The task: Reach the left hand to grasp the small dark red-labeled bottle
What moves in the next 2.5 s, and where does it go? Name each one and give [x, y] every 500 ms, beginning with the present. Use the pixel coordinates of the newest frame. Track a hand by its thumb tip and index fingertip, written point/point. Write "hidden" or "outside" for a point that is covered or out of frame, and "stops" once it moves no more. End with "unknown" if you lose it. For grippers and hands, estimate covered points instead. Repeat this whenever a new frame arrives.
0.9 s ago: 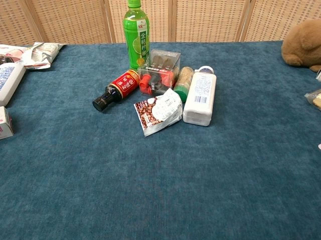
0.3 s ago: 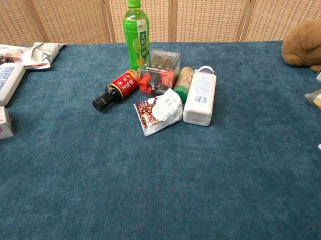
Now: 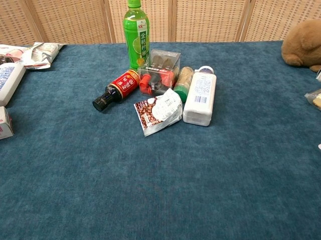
small dark red-labeled bottle: [119, 89] [119, 89] [115, 86] [109, 83] [109, 83] [106, 83]
left robot hand: outside [103, 101]/[104, 60] [101, 95]/[99, 56] [96, 88]/[92, 51] [111, 88]/[108, 59] [109, 86]/[111, 69]

